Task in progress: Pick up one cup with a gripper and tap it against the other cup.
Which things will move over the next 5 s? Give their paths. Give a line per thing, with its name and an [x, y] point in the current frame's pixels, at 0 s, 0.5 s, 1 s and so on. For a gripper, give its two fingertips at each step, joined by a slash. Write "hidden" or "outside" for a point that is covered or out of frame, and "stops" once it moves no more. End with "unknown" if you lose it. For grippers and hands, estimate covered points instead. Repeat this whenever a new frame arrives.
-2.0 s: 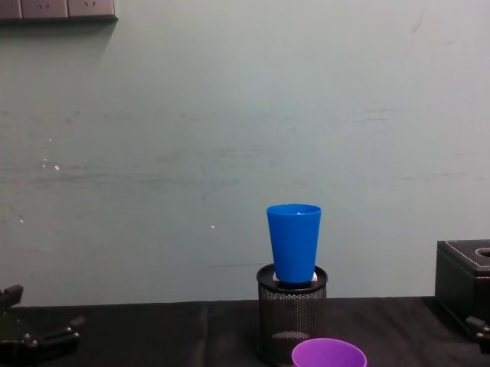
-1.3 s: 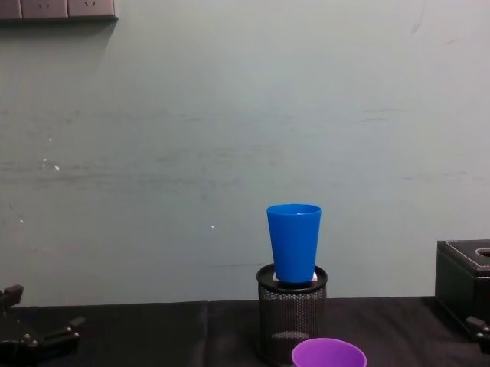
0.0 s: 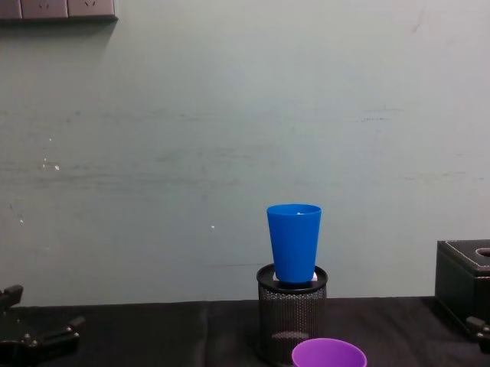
purple plastic cup: [329, 361] [329, 361] [329, 361] [329, 361] [329, 361] [327, 361] [322, 360] [316, 359] [318, 359] [322, 343] [332, 272]
right gripper: [469, 322]/[488, 298] [469, 318]/[488, 295] [466, 308]/[488, 286] [428, 335]/[468, 314] [338, 365]/[390, 354] [313, 365]/[366, 352] [299, 365]/[347, 355] [285, 365]/[328, 358] [286, 365]/[323, 359] [285, 342]/[325, 320] [296, 252]/[332, 235]

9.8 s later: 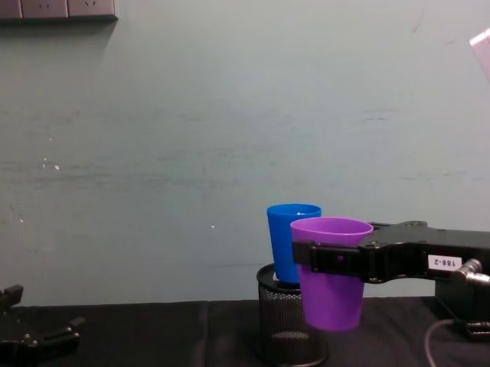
purple plastic cup: [332, 272] [332, 272] [332, 272] [329, 271] [318, 262] [305, 252] [303, 244] [301, 237] [300, 232] stops
right gripper: [295, 251]/[331, 234] [295, 251]/[331, 234] [295, 251]/[331, 234] [294, 251]/[328, 235] [285, 243]/[317, 228] [273, 233]/[304, 220] [272, 226]/[302, 215] [272, 219]/[301, 209] stops

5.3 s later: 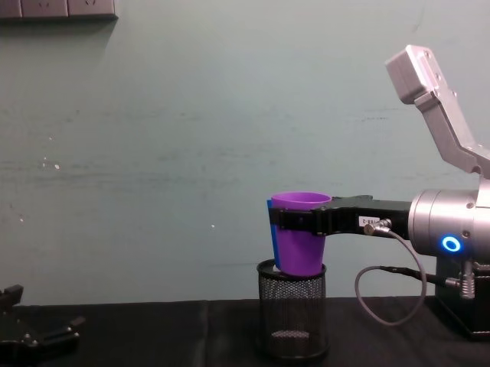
purple plastic cup: [300, 232] [300, 232] [300, 232] [300, 232] [300, 232] [296, 231] [294, 256] [302, 313] [319, 349] [329, 361] [326, 365]
right gripper: [271, 216]/[300, 206] [271, 216]/[300, 206] [271, 216]/[300, 206] [271, 216]/[300, 206] [271, 216]/[300, 206] [266, 213]/[296, 203] [261, 238]/[292, 223] [267, 307]/[304, 284] [286, 354]/[324, 337] [298, 365]/[335, 362] [293, 365]/[337, 365]

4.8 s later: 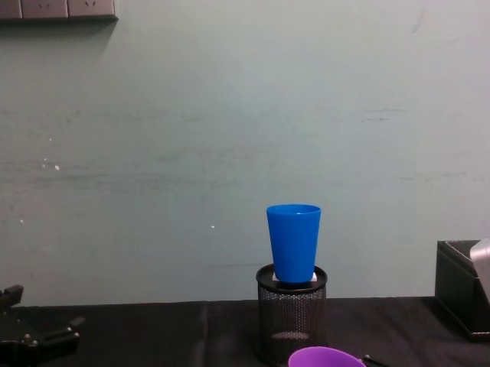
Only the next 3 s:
right gripper: [296, 365]/[333, 365] [290, 365]/[343, 364] [290, 341]/[344, 311] [362, 299]/[424, 278] [389, 303]/[454, 288] [401, 320]/[467, 306] [412, 337]/[480, 324]

